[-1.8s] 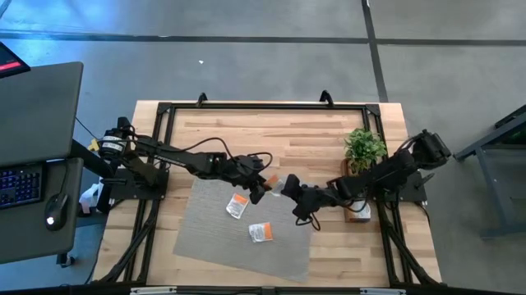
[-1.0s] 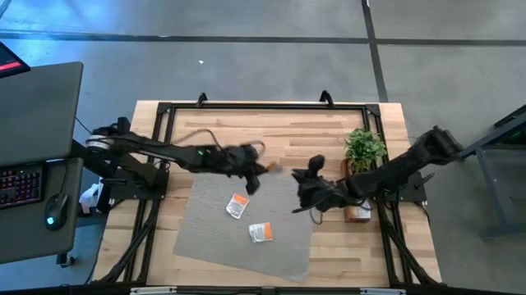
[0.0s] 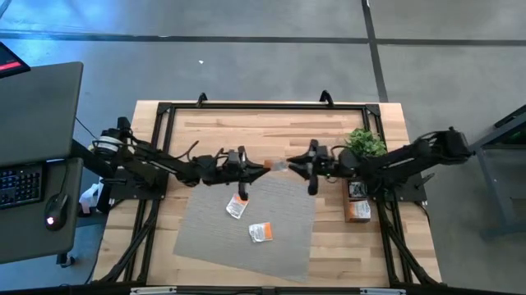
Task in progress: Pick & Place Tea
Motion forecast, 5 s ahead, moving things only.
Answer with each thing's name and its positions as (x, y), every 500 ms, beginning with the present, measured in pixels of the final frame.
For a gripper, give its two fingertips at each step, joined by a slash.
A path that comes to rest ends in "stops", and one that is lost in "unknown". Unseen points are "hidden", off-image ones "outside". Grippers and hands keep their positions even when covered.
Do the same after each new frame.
white and orange tea packet: (276, 165) (277, 164) (278, 164) (285, 168) (313, 182) (360, 208) stops
robot's left gripper: (270, 169)/(270, 169) (272, 168)/(272, 168) (272, 166)/(272, 166) (272, 166)/(274, 170) (270, 163)/(274, 172) (270, 163)/(273, 171) (270, 163)/(273, 171) (270, 163)/(273, 171) (272, 171)/(274, 180) (249, 210)/(251, 215) (228, 214)/(233, 218)
robot's right gripper: (287, 166)/(287, 161) (284, 172)/(283, 164) (284, 162)/(284, 162) (284, 166)/(284, 166) (320, 183)/(320, 182) (364, 203)/(364, 203) (362, 206)/(364, 206) (363, 213)/(368, 211) (320, 187)/(322, 184) (283, 191)/(284, 186) (257, 197)/(258, 193)

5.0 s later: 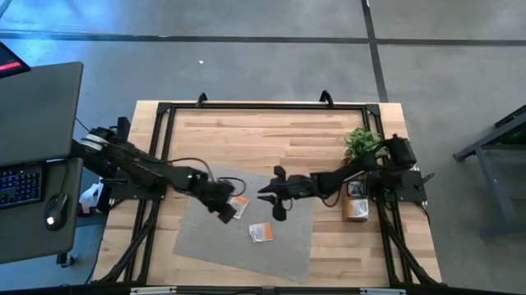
white and orange tea packet: (238, 206) (238, 206) (239, 205) (241, 205) (244, 202) (252, 176) (259, 151) (261, 145) stops
robot's left gripper: (228, 214)/(233, 218) (216, 209)/(223, 212) (225, 210)/(232, 213) (231, 208)/(234, 210) (236, 208)/(236, 208) (239, 168)/(239, 168) (252, 157)/(252, 157) (254, 152)/(254, 152) stops
robot's right gripper: (257, 197)/(258, 193) (241, 200)/(241, 195) (246, 199)/(246, 195) (246, 199)/(247, 195) (246, 196)/(247, 192) (270, 174)/(271, 169) (278, 159)/(279, 155) (268, 157)/(268, 152) (265, 158)/(266, 154) stops

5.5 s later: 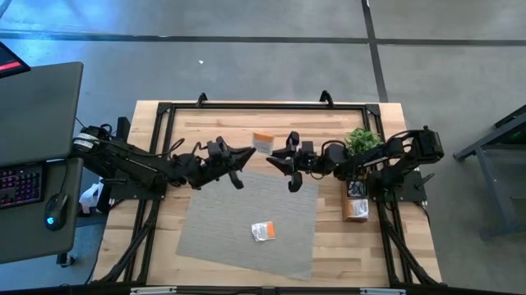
white and orange tea packet: (263, 143) (264, 145) (262, 151) (279, 153) (286, 173) (286, 176) (283, 172) (275, 162) (272, 157) (278, 159) (283, 160)
robot's left gripper: (255, 148)/(255, 148) (258, 150)/(258, 150) (261, 159)/(261, 159) (263, 162)/(263, 162) (270, 170)/(270, 170) (281, 173)/(281, 179) (284, 176)/(284, 177) (281, 167)/(281, 167) (263, 159)/(263, 159) (279, 162)/(279, 162) (279, 162)/(279, 162)
robot's right gripper: (268, 158)/(268, 154) (268, 155)/(268, 155) (267, 156)/(267, 156) (285, 155)/(285, 155) (295, 179)/(295, 179) (295, 180)/(295, 180) (293, 177)/(293, 176) (301, 177)/(301, 171) (309, 161)/(309, 153) (287, 163)/(287, 155) (285, 162)/(285, 161)

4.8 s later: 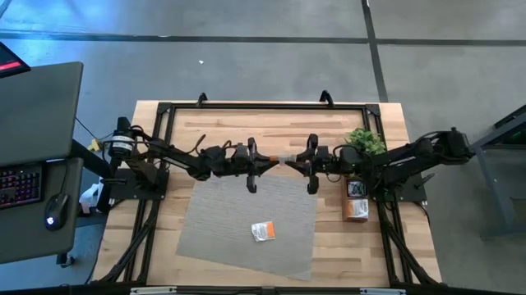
white and orange tea packet: (283, 159) (283, 161) (307, 162) (349, 199) hidden hidden hidden hidden (359, 211) stops
robot's left gripper: (279, 162)/(279, 162) (280, 163)/(280, 166) (279, 161)/(280, 168) (276, 158)/(279, 165) (274, 162)/(277, 168) (274, 163)/(276, 169) (274, 163)/(276, 169) (274, 163)/(276, 169) (274, 163)/(276, 169) (273, 164)/(275, 171) (256, 216)/(255, 220)
robot's right gripper: (285, 162)/(285, 159) (285, 163)/(285, 162) (310, 166)/(310, 166) (348, 202)/(348, 201) (361, 207)/(362, 207) (355, 208)/(357, 208) (356, 215)/(359, 213) (364, 217)/(371, 213) (339, 199)/(346, 194) (297, 208)/(299, 200) (270, 226)/(269, 220)

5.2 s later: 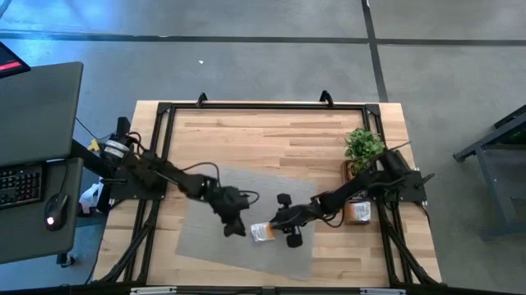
white and orange tea packet: (262, 232) (258, 231) (259, 231) (260, 231) (268, 228) (270, 215) (276, 197) (287, 178) (297, 159) (293, 156) (280, 163)
robot's left gripper: (244, 231)/(245, 236) (244, 234)/(248, 237) (251, 225)/(254, 228) (253, 224)/(254, 225) (261, 220)/(261, 220) (263, 206)/(263, 206) (265, 204)/(265, 204) (260, 190)/(261, 197) (251, 166)/(252, 172) (272, 166)/(274, 172) (274, 165)/(275, 170)
robot's right gripper: (271, 229)/(269, 223) (270, 226)/(270, 224) (270, 226)/(269, 225) (267, 226)/(266, 223) (263, 214)/(262, 209) (265, 208)/(264, 203) (266, 208)/(266, 208) (270, 195)/(270, 195) (299, 154)/(299, 154) (286, 159)/(286, 159) (279, 160)/(279, 160)

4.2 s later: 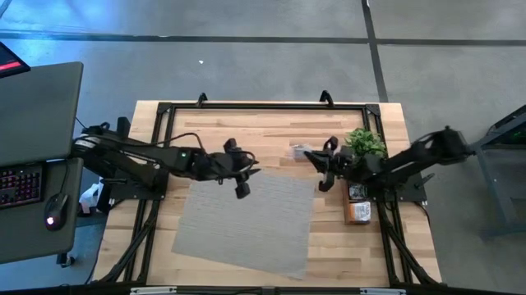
white and orange tea packet: (301, 152) (288, 159) (274, 166) (261, 180) (261, 181) (262, 182) (279, 179) (334, 197) hidden hidden hidden
robot's left gripper: (258, 162)/(260, 168) (273, 165)/(275, 171) (274, 167)/(274, 168) (257, 183)/(257, 183) (254, 190)/(254, 191) (253, 190)/(253, 190) (251, 180)/(251, 186) (249, 176)/(251, 183) (251, 173)/(254, 180) stops
robot's right gripper: (305, 153)/(305, 153) (279, 160)/(279, 160) (279, 160)/(279, 160) (277, 167)/(278, 160) (261, 181)/(261, 174) (259, 182)/(259, 181) (276, 180)/(276, 180) (334, 194)/(334, 194) (366, 199)/(366, 199) (363, 201)/(363, 201) (365, 201)/(370, 199)

